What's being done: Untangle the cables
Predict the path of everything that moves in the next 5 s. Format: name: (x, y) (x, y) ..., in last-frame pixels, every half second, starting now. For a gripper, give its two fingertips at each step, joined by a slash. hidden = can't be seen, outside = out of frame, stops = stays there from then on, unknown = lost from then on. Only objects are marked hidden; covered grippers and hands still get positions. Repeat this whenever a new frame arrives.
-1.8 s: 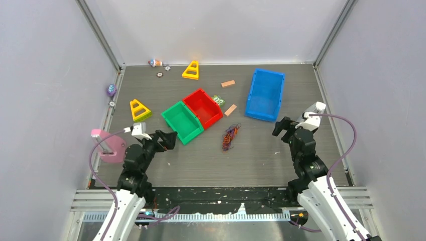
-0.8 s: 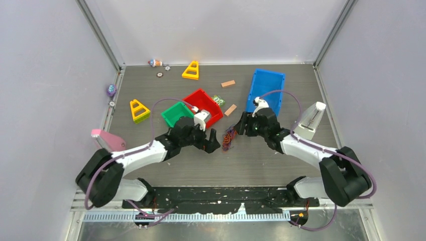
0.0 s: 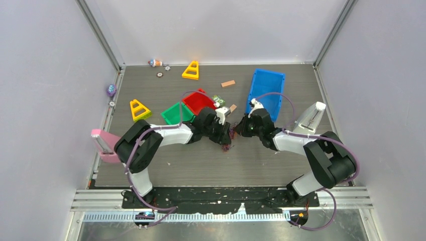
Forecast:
robot's left gripper: (225, 138)/(231, 141) (226, 137)/(226, 137) (225, 135)/(226, 135) (225, 138)/(225, 138) (225, 140)/(226, 141) (224, 140)/(225, 140) (222, 131)/(222, 131) (216, 131)/(217, 132) stops
robot's right gripper: (235, 129)/(235, 129) (246, 130)/(247, 130) (255, 128)/(266, 131) (237, 132)/(247, 131) (231, 135)/(239, 134) (236, 137)/(237, 137) (260, 132)/(261, 132) (247, 133)/(260, 134) (237, 132)/(253, 133) (252, 128)/(267, 133) (247, 136)/(260, 140)

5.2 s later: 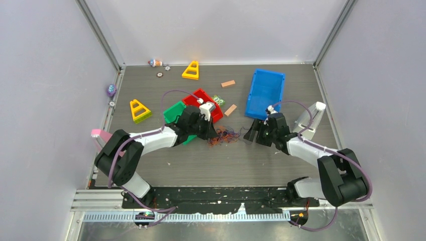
tangled bundle of orange, purple and black cables: (228, 136) (226, 136) (225, 136) (227, 136) (226, 135) (224, 132) (223, 134) (224, 141) (223, 143) (222, 144) (223, 139)
robot's left gripper: (216, 134)/(217, 134) (216, 134)/(217, 135) (216, 135)/(217, 135) (216, 134)/(217, 134) (215, 133)/(216, 133) (207, 129)/(208, 130) (204, 133)/(205, 134) (206, 141)/(206, 142) stops
robot's right gripper: (245, 137)/(256, 140) (240, 134)/(253, 132) (239, 133)/(250, 128) (244, 138)/(245, 138) (254, 135)/(255, 135) (290, 131)/(291, 131) (281, 126)/(290, 131) (240, 138)/(255, 133) (232, 143)/(246, 134) (236, 143)/(246, 137) (248, 128)/(249, 128)

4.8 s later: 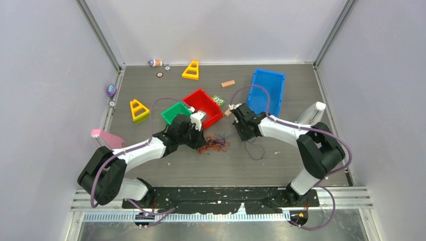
tangled bundle of orange, purple and black cables: (222, 144) (224, 134) (226, 139) (221, 145) (223, 145) (227, 142) (231, 140) (229, 141) (225, 143) (221, 145) (224, 142)
robot's left gripper: (205, 142)/(206, 142) (206, 134)/(206, 135) (195, 143)/(197, 144) (193, 144)/(204, 148) (203, 145)/(211, 148) (210, 147)/(211, 147) (210, 144)/(210, 144) (209, 148)/(210, 149) (203, 134)/(214, 139) (212, 141)/(222, 145) (219, 143)/(219, 143)
robot's right gripper: (244, 138)/(245, 137) (255, 118)/(256, 118) (267, 119)/(272, 120) (237, 138)/(249, 134) (223, 145)/(235, 142) (231, 143)/(232, 143) (261, 130)/(261, 131) (240, 136)/(255, 137) (237, 143)/(249, 146) (231, 142)/(241, 146) (238, 139)/(239, 139)

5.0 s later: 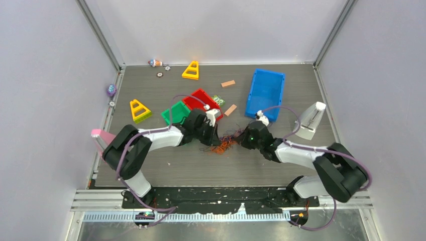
tangled bundle of orange, purple and black cables: (224, 142) (230, 138) (232, 136) (233, 136) (234, 136) (235, 135) (237, 134) (238, 133) (235, 139) (233, 141) (232, 144)
robot's left gripper: (219, 143)/(220, 143) (205, 138)/(205, 139) (193, 136)/(194, 136) (194, 138)/(207, 144) (220, 131)/(230, 139) (228, 145)/(229, 146) (211, 136)/(211, 137) (189, 134)/(189, 134) (195, 137)/(196, 137) (195, 137)/(196, 137) (193, 136)/(201, 139)
robot's right gripper: (237, 139)/(238, 139) (264, 137)/(265, 137) (275, 136)/(276, 136) (262, 132)/(263, 132) (258, 133)/(259, 133) (258, 133)/(259, 133) (275, 137)/(276, 137) (287, 137)/(288, 138) (266, 133)/(276, 136) (243, 131)/(256, 128) (229, 138)/(240, 131)

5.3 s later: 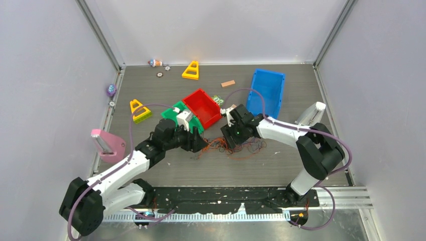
robot's left gripper: (199, 140)/(207, 144) (204, 143)/(212, 146) (209, 144)/(219, 145) (222, 134)/(222, 134) (217, 138)/(218, 138) (216, 139)/(220, 140) (217, 140)/(223, 142) (219, 140)/(219, 140) (216, 137)/(216, 137) (207, 134)/(207, 134) (203, 133)/(204, 133)
robot's right gripper: (228, 146)/(237, 140) (226, 147)/(227, 147) (224, 140)/(225, 140) (225, 144)/(225, 144) (230, 145)/(241, 145) (222, 144)/(230, 143) (225, 146)/(226, 146) (238, 139)/(238, 139) (264, 135)/(264, 135) (286, 136)/(286, 137) (303, 134)/(303, 134)

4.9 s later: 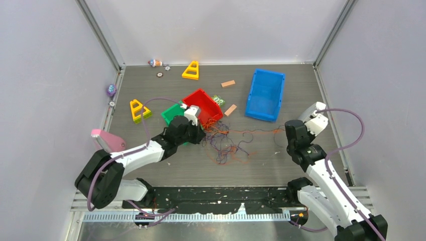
tangled bundle of orange, purple and black cables: (226, 140) (222, 138) (223, 138) (225, 138) (228, 138) (229, 137) (227, 136) (220, 134) (219, 136) (226, 144) (229, 144)
robot's left gripper: (204, 133)/(205, 133) (197, 130)/(198, 130) (200, 132)/(201, 132) (214, 129)/(214, 129) (221, 127)/(221, 127) (223, 127)/(223, 128) (208, 122)/(209, 122) (189, 121)/(190, 121) (203, 125)/(203, 125) (218, 134)/(219, 135) (221, 133)/(221, 133)
robot's right gripper: (301, 134)/(301, 135) (307, 131)/(308, 132) (289, 124)/(290, 125) (249, 125)/(264, 122) (230, 134)/(240, 125) (231, 127)/(231, 126) (252, 124)/(253, 124) (281, 133)/(282, 133) (262, 126)/(276, 130) (231, 133)/(242, 126) (230, 130)/(230, 129)

